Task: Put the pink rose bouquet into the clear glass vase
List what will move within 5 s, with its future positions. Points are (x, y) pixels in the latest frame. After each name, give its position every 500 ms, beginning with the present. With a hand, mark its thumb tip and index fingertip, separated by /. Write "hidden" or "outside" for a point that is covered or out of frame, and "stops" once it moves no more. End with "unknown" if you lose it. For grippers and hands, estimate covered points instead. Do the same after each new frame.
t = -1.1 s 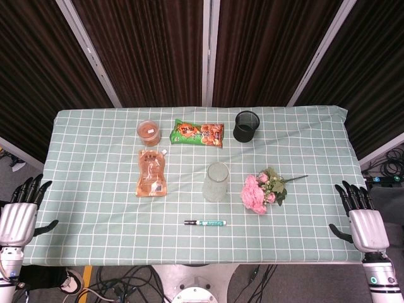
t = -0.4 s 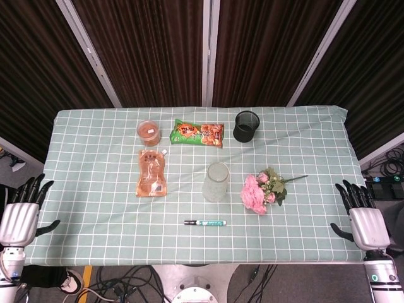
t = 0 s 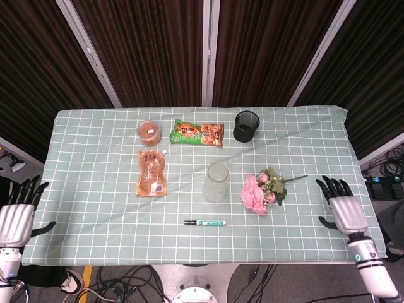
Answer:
pink rose bouquet: (264, 190) (264, 190) (264, 190) (263, 189) (274, 184) (271, 159) (253, 156) (237, 161) (234, 162) (229, 164) (222, 167)
left robot hand: (56, 222)/(49, 183) (53, 223)/(45, 184) (56, 225)/(50, 185) (53, 227)/(47, 187) (54, 228)/(49, 187) (59, 228)/(55, 188) (59, 229)/(55, 189) (57, 229)/(53, 190) (56, 229)/(52, 190) (55, 230)/(50, 191) (52, 230)/(47, 191)
right robot hand: (319, 217)/(316, 180) (287, 202)/(274, 169) (265, 203)/(250, 171) (264, 200)/(250, 175) (276, 193)/(264, 170) (281, 167)/(262, 139) (265, 163)/(241, 132) (247, 169)/(219, 136) (244, 170)/(215, 139) (238, 172)/(211, 146) (232, 176)/(209, 142)

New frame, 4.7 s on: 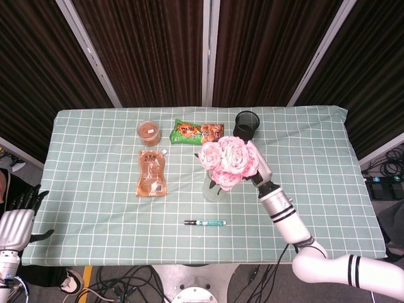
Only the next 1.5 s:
pink rose bouquet: (228, 163) (218, 170) (216, 174) (217, 174)
right robot hand: (237, 171)/(212, 146) (229, 180)/(207, 140) (239, 189)/(231, 140) (283, 198)/(287, 152)

